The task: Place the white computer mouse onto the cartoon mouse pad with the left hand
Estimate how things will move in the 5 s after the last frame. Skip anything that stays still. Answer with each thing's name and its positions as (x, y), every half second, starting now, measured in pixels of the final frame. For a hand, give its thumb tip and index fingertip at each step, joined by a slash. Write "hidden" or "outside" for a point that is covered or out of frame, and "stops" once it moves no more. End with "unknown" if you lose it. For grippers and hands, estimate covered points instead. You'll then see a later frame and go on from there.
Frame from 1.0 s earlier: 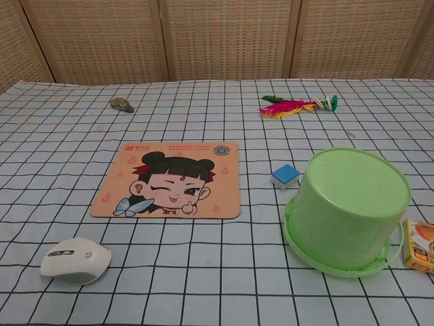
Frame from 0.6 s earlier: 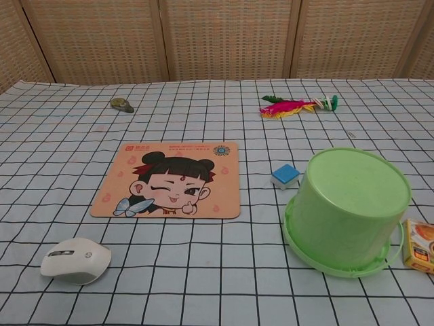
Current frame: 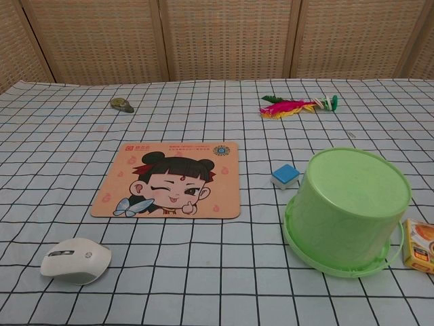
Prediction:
white computer mouse: (77, 261) (77, 261) (77, 261) (77, 261) (80, 258) (85, 251) (88, 246) (90, 244) (90, 244) (90, 244) (95, 236)
left robot hand: outside outside (30, 257)/(68, 164) (39, 278)/(82, 186) (53, 279)/(95, 191) (60, 262)/(99, 181) (60, 247)/(99, 175) (58, 243)/(104, 184) (64, 255)/(121, 207) (64, 263)/(112, 225) (74, 251)/(113, 221)

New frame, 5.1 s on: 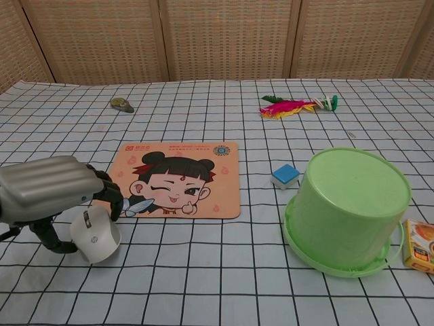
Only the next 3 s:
white computer mouse: (96, 234) (121, 199) (155, 166) (167, 173) (169, 178) (180, 177) (182, 177)
left robot hand: (77, 248)/(113, 220) (103, 209)/(138, 190) (139, 171)/(172, 160) (152, 179)/(184, 168) (153, 181)/(188, 174) (148, 163)/(197, 143) (93, 173)/(136, 110)

